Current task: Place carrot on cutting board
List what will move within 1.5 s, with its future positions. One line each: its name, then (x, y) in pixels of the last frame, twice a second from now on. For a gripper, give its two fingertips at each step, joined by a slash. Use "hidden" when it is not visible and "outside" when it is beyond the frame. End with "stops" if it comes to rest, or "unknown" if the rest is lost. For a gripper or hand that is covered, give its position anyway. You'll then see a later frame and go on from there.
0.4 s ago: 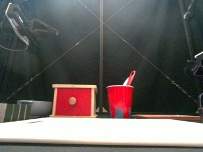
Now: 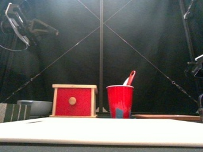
orange toy carrot: hidden (194, 93) (145, 95) (130, 107)
left gripper: (58, 33)/(56, 34) (57, 35)/(56, 36) (57, 36)/(56, 38) (56, 38)/(55, 39)
right gripper: outside (185, 95)/(202, 95) (130, 91)/(152, 92) (116, 104)/(138, 105)

